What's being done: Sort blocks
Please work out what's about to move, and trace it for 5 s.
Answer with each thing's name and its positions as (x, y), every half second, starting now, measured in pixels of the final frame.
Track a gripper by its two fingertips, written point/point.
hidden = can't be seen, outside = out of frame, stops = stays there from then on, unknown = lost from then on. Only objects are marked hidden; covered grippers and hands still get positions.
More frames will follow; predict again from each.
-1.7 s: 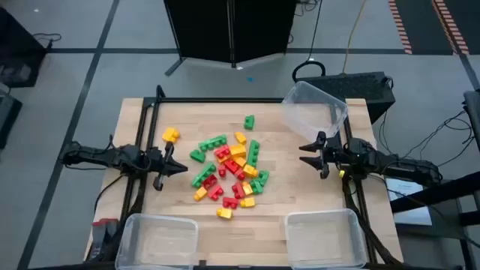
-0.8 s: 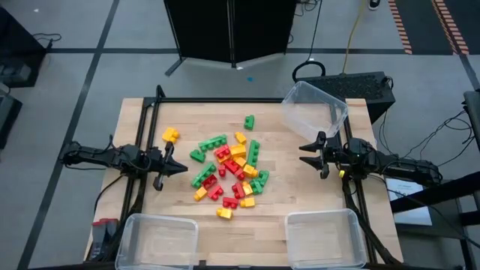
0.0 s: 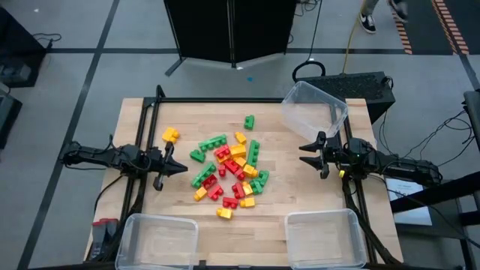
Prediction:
robot's left gripper: (188, 170)/(188, 170) (188, 170)/(188, 170) (188, 170)/(188, 170) (184, 164)/(184, 164) (178, 158)/(178, 158) (154, 140)/(154, 140) (171, 99)/(171, 99) (183, 122)/(185, 126) (200, 122)/(207, 132) (206, 135)/(211, 145) (209, 138)/(212, 148)
robot's right gripper: (300, 157)/(300, 148) (300, 157)/(300, 149) (300, 156)/(299, 149) (301, 148)/(300, 145) (305, 145)/(302, 141) (308, 144)/(304, 141) (314, 142)/(308, 138) (311, 144)/(306, 140) (308, 146)/(304, 142) stops

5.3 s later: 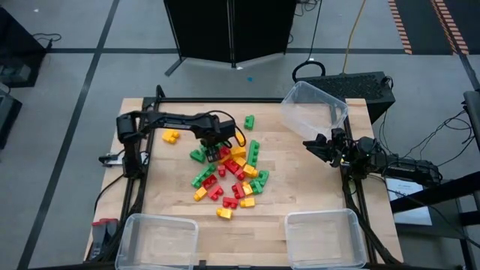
long green block: (212, 143) (212, 143) (207, 137) (191, 156) (176, 212) (161, 244) (154, 252) (161, 241) stops
robot's left gripper: (209, 141)/(212, 151) (210, 145)/(210, 146) (209, 139)/(209, 139) (191, 163)/(191, 163) (176, 225)/(176, 225) (153, 259)/(153, 259) (143, 260)/(142, 264) (151, 242)/(149, 254) (175, 229)/(174, 240) (198, 193)/(197, 205) (210, 166)/(211, 178)
robot's right gripper: (307, 146)/(304, 142) (306, 147)/(303, 144) (306, 148)/(302, 144) (305, 148)/(302, 144) (305, 148)/(302, 144) (305, 147)/(302, 144) (305, 148)/(302, 143) (305, 148)/(302, 144) (307, 147)/(303, 143) (309, 146)/(305, 141) (331, 142)/(322, 136)

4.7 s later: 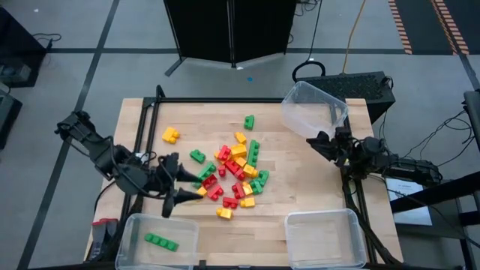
small green block: (197, 156) hidden hidden hidden hidden hidden hidden (197, 156) (197, 156) (197, 156) (190, 166)
robot's left gripper: (204, 179)/(204, 192) (212, 160)/(213, 172) (215, 135)/(220, 145) (206, 142)/(209, 153) (205, 150)/(202, 161) (202, 154)/(200, 164) (201, 152)/(198, 161) (203, 150)/(200, 159) (202, 156)/(199, 164) (202, 153)/(201, 159) (205, 144)/(205, 150)
robot's right gripper: (314, 143)/(309, 139) (345, 141)/(336, 133) (372, 139)/(366, 128) (360, 142)/(354, 133) (360, 142)/(354, 133) (360, 142)/(354, 133) (359, 138)/(354, 130) stops

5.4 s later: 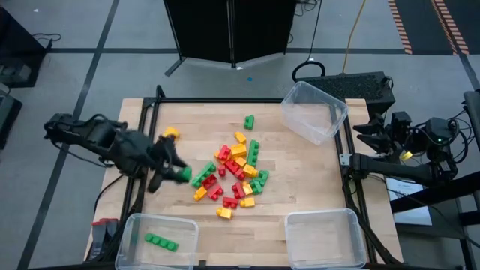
small green block: (184, 174) (167, 230) (159, 238) (184, 249) stops
robot's left gripper: (190, 174)/(188, 181) (172, 230)/(169, 238) (165, 234)/(160, 247) (170, 224)/(166, 240) (195, 177)/(195, 193) (207, 132)/(217, 141) (214, 143)/(224, 150) (217, 145)/(227, 152) (218, 149)/(227, 156) (222, 154)/(225, 157) (226, 151)/(226, 151)

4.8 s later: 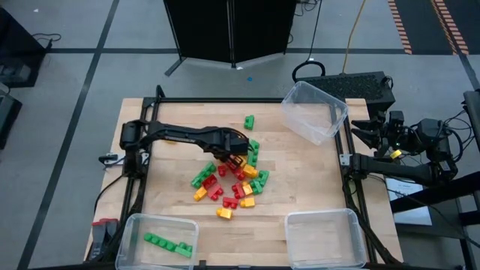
red block: hidden (258, 119) (265, 95) (282, 85) (295, 86) (299, 91) (303, 96) (302, 96) (300, 96) (299, 96) (300, 104)
robot's left gripper: (224, 153)/(224, 153) (247, 140)/(247, 140) (272, 95)/(272, 95) (292, 89)/(292, 89) (302, 91)/(302, 91) (305, 97)/(305, 97) (307, 98)/(309, 100) (304, 94)/(309, 99) (299, 97)/(304, 100) stops

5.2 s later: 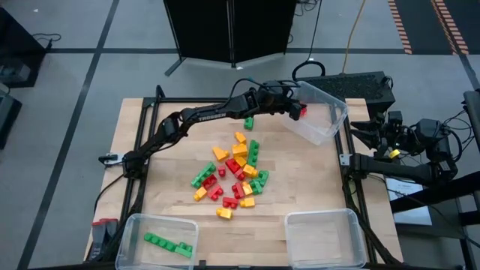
robot's left gripper: (301, 103)/(305, 106) (315, 111)/(314, 115) (307, 126)/(302, 135) (308, 145)/(305, 156) (307, 173)/(304, 186) (303, 191)/(300, 205) (301, 192)/(300, 206) (303, 177)/(301, 191) (286, 165)/(284, 180) (280, 159)/(279, 174) (257, 142)/(255, 158)

